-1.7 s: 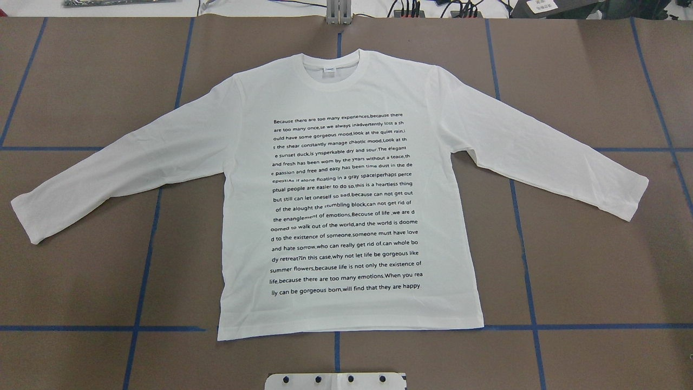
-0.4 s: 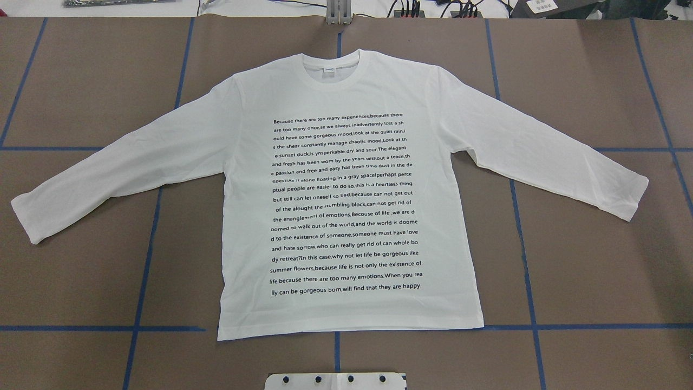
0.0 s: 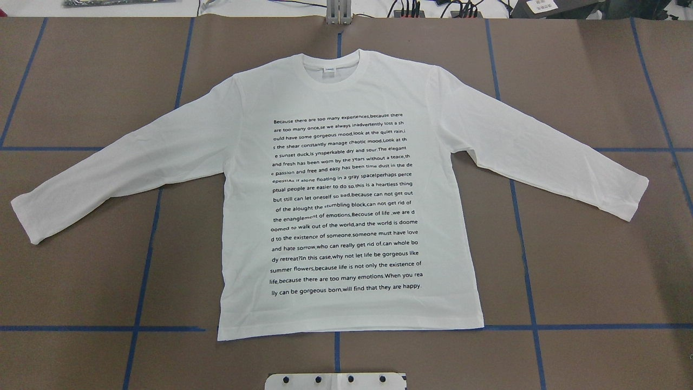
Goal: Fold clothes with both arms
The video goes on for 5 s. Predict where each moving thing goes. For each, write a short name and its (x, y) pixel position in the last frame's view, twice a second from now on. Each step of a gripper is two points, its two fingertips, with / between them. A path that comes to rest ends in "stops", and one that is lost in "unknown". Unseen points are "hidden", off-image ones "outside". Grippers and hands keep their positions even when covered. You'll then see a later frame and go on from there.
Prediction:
white long-sleeve shirt: (338, 190) (338, 190) (338, 190) (338, 190) (338, 190) (337, 189) (335, 189) (333, 189) (327, 190) (321, 192) (318, 193)
robot's right gripper: outside (676, 186)/outside (637, 191)/(672, 200) (615, 196)/(649, 204) (611, 203)/(640, 208) (613, 202)/(626, 204) (613, 183)/(614, 184) (553, 114)/(553, 114) (446, 70)/(447, 70) (336, 88)/(336, 88) (268, 124)/(268, 124)

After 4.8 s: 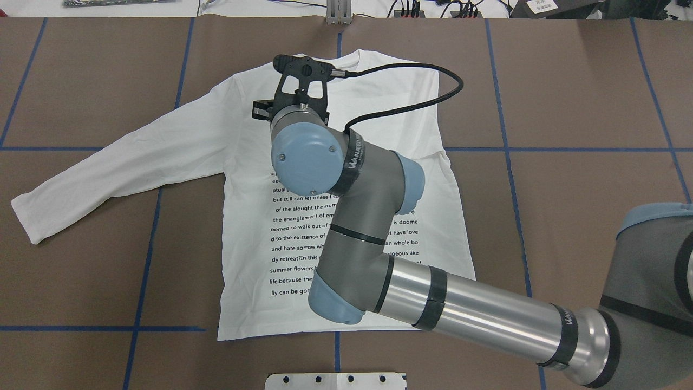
robot's left gripper: outside outside outside outside outside outside outside outside/(1, 185) (17, 203)/(50, 213) (28, 214)/(60, 223) (29, 222)/(58, 232)
robot's right gripper: (288, 105)/(289, 105) (255, 143)/(262, 144) (233, 153)/(270, 157) (294, 126)/(333, 136) (367, 52)/(409, 62) (520, 34)/(565, 37) (633, 93)/(679, 89) (653, 108)/outside stops

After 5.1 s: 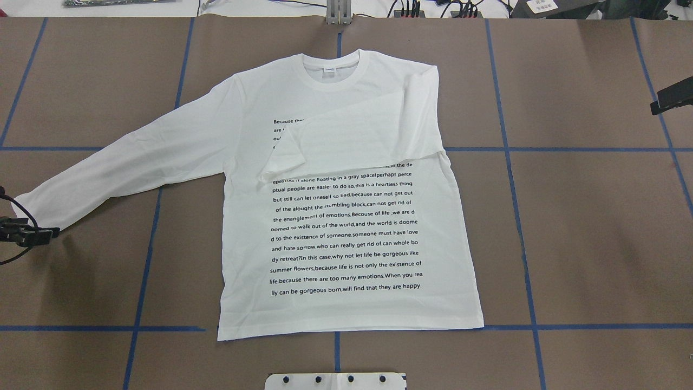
white long-sleeve shirt: (318, 193) (320, 192) (322, 192) (324, 192) (331, 193) (337, 195) (341, 199) stops
robot's left gripper: (29, 223)/(58, 232) (36, 228)/(55, 234) (54, 223)/(55, 223) (109, 170)/(110, 170) (226, 105)/(227, 105) (323, 92)/(324, 91) (373, 132)/(374, 132) (394, 176)/(395, 176) (385, 184)/(412, 187) (314, 128)/(352, 140) (208, 75)/(240, 96)
robot's right gripper: (654, 109)/outside (654, 109)/outside (653, 109)/outside (653, 109)/outside (653, 109)/outside (653, 108)/outside (654, 110)/outside (653, 110)/outside (639, 106)/(686, 102) (531, 103)/(576, 101) (424, 123)/(467, 122)

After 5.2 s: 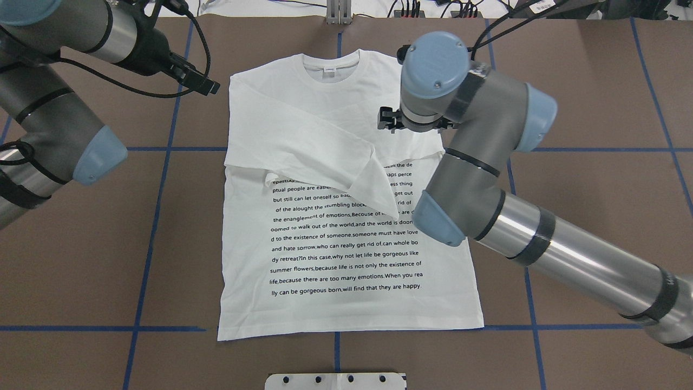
robot's left gripper: (187, 66)/(218, 89) (178, 63)/(208, 87) (176, 65)/(206, 89) (177, 65)/(207, 89) (178, 66)/(209, 89) (181, 68)/(212, 90) (187, 114)/(221, 133) (210, 214)/(248, 225) (206, 270)/(246, 277) (205, 307)/(245, 311) (217, 326)/(235, 326)
robot's right gripper: (394, 129)/(436, 129) (346, 147)/(385, 148) (355, 166)/(392, 165) (382, 176)/(417, 169) (434, 144)/(469, 127) (454, 124)/(497, 110) (471, 153)/(518, 151) (510, 214)/(552, 218) (504, 245)/(548, 250) (500, 263)/(546, 268) (499, 267)/(545, 271)

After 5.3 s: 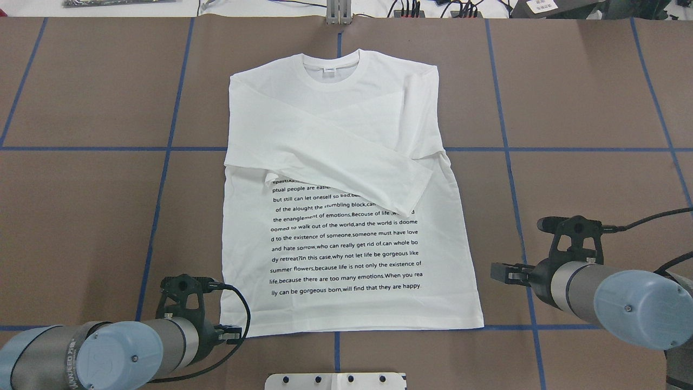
white long-sleeve shirt: (342, 200) (342, 200) (342, 200) (343, 200) (344, 200) (344, 200) (344, 200) (344, 200) (347, 206) (353, 218) (358, 230)
robot's left gripper: (219, 330)/(233, 330) (225, 331)/(230, 331) (237, 331)/(238, 331) (248, 332)/(248, 332) (253, 330)/(253, 330) (252, 323)/(253, 323) (254, 322)/(254, 322) (254, 320)/(255, 320) (254, 318)/(254, 318) (254, 318)/(254, 318) (241, 325)/(242, 325)
robot's right gripper: (498, 268)/(544, 272) (496, 273)/(542, 276) (474, 295)/(519, 300) (465, 307)/(509, 312) (464, 307)/(505, 313) (469, 309)/(501, 315) (468, 315)/(496, 320) (462, 319)/(489, 323) (463, 319)/(485, 322) (474, 315)/(476, 316) (499, 323)/(501, 323)

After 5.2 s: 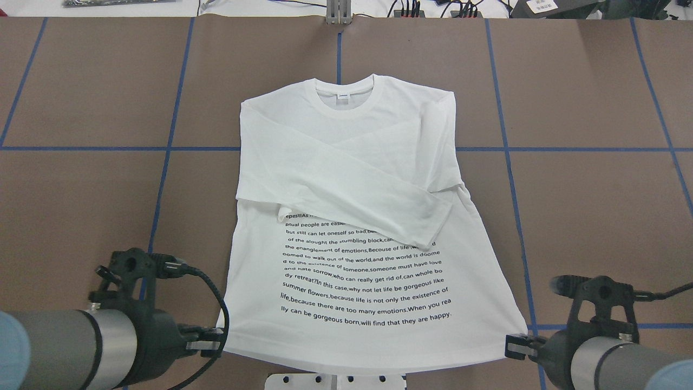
white long-sleeve shirt: (361, 235) (362, 251) (359, 215) (356, 187) stops
robot's left gripper: (221, 334)/(221, 334) (209, 328)/(210, 329) (208, 216)/(209, 216) (219, 146)/(220, 146) (240, 130)/(240, 130) (247, 132)/(247, 132) (246, 134)/(248, 134) (218, 145)/(245, 153) (206, 206)/(242, 215) (227, 239)/(253, 244) (244, 249)/(245, 250)
robot's right gripper: (520, 339)/(522, 340) (545, 326)/(547, 326) (526, 234)/(528, 234) (512, 155)/(514, 155) (478, 131)/(479, 131) (459, 134)/(460, 134) (453, 138)/(457, 139) (449, 131)/(479, 135) (448, 131)/(490, 135) stops

